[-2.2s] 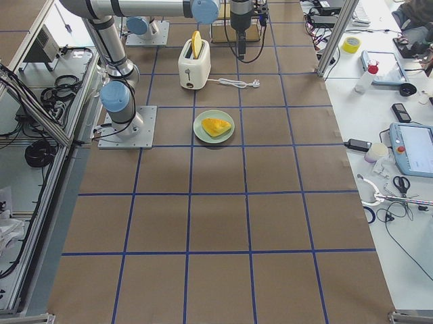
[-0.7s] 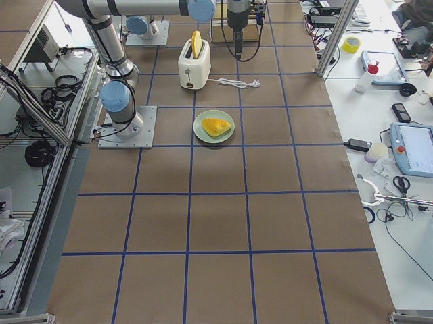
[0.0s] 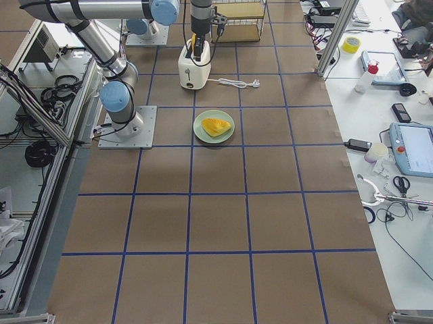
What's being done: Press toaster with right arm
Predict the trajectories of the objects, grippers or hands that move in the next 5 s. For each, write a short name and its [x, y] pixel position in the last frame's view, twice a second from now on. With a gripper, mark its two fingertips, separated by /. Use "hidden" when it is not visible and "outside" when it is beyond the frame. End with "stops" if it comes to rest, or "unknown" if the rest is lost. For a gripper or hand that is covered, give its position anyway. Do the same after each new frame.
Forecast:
robot's right gripper: [201, 52]/[198, 61] [189, 59]/[188, 61] [186, 60]/[186, 60] [186, 61]/[186, 62] [186, 65]/[186, 65] [185, 68]/[185, 68] [188, 69]/[188, 69] [189, 71]/[189, 71] [189, 71]/[189, 71] [189, 70]/[189, 70] [185, 73]/[185, 73]

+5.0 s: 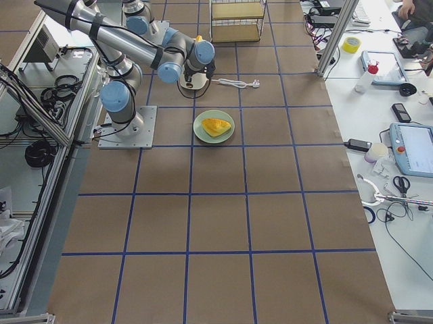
robot's right gripper: [185, 73]/[185, 73] [187, 76]/[187, 76] [187, 78]/[187, 78] [188, 79]/[188, 80] [198, 70]/[198, 70] [210, 55]/[210, 55] [223, 50]/[222, 54] [239, 38]/[240, 50] [253, 31]/[255, 45] [250, 38]/[251, 52] [248, 40]/[249, 54]

